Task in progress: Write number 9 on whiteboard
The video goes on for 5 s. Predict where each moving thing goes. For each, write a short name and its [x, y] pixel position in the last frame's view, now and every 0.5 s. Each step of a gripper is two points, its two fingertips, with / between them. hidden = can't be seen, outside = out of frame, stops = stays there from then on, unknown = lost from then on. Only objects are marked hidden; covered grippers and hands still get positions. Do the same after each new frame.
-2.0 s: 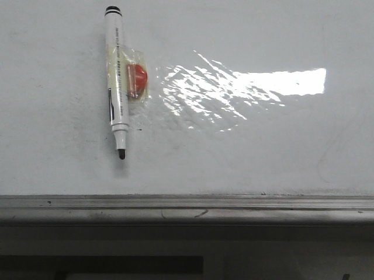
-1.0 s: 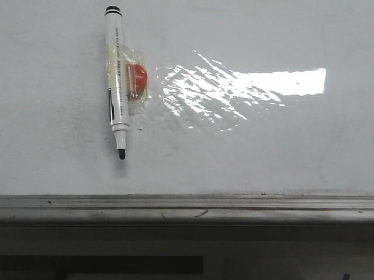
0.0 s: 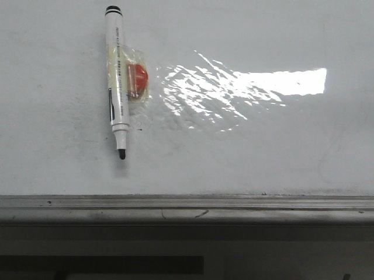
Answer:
white marker with taped red magnet: [119, 81] [119, 81] [119, 81] [133, 73] [143, 65] hidden hidden hidden [257, 5] [272, 5] [297, 13]
left gripper: outside [41, 52]/[16, 85] [115, 107]/[82, 128] [129, 135]/[109, 138] [122, 150]/[111, 141] outside outside outside outside outside outside

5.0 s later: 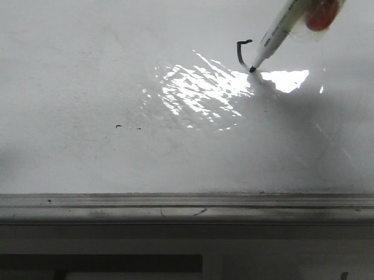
white marker with taped red magnet: [297, 13] [276, 6] [259, 34] [243, 61] [143, 87] [142, 79] [137, 60] [123, 58] [136, 57] [147, 68] [147, 71]
left gripper: outside outside outside [17, 35]/[0, 48] [143, 181]/[111, 172] [156, 165]/[126, 159] [155, 128]/[127, 127] [141, 94]/[117, 97] [157, 84]/[131, 93] [179, 73]/[140, 92] [127, 41]/[75, 59]
right gripper: outside outside outside [222, 20]/[240, 23] [79, 61]/[108, 67] [79, 47]/[108, 55] [67, 38]/[102, 38] outside outside outside outside

